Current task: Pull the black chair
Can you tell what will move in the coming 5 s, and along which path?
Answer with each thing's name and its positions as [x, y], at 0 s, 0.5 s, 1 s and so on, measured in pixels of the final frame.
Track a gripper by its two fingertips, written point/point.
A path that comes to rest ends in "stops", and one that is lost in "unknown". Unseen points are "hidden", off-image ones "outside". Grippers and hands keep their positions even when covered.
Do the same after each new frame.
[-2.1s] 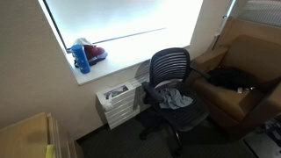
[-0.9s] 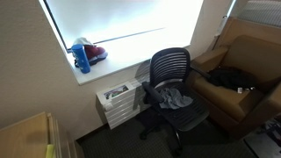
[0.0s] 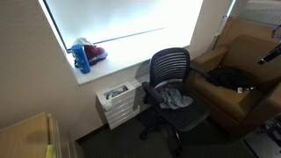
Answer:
gripper: [267, 55]/[259, 62] [236, 65]/[233, 72] [231, 65]/[226, 70] [213, 66]/[208, 70] [210, 58]/[204, 63] [215, 66]/[208, 70] [210, 68]/[205, 72] [207, 69]/[202, 72] [206, 72]/[200, 75] [205, 71]/[201, 74] [203, 72]/[203, 72]

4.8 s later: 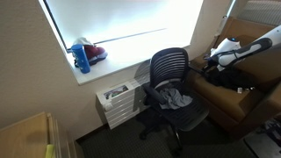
gripper: [204, 71]/[202, 72] [204, 71]/[202, 72] [206, 69]/[200, 72] [206, 69]/[200, 72] [206, 70]/[200, 73] [207, 74]/[200, 76] [207, 70]/[201, 74] [207, 71]/[201, 75] [205, 72]/[201, 75] [205, 72]/[201, 74] [213, 72]/[208, 75]

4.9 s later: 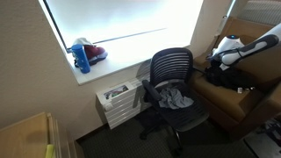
black office chair: [174, 96] [177, 96] [180, 97] stops
gripper: [209, 72]/[206, 74] [222, 75]/[217, 77] [240, 72]/[236, 76] [235, 71]/[229, 74] [221, 73]/[214, 76] [224, 72]/[216, 75] [227, 74]/[218, 76] [228, 77]/[218, 79] [225, 81]/[216, 82] [224, 83]/[214, 84] [224, 82]/[217, 83]

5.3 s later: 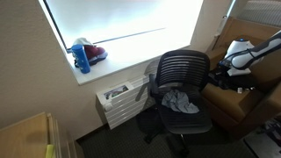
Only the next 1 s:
black office chair: [182, 97] [192, 101] [201, 105]
crumpled grey cloth: [179, 102] [187, 106] [194, 111]
gripper: [223, 82]/[217, 83] [226, 85]/[220, 85] [248, 93]/[240, 94]

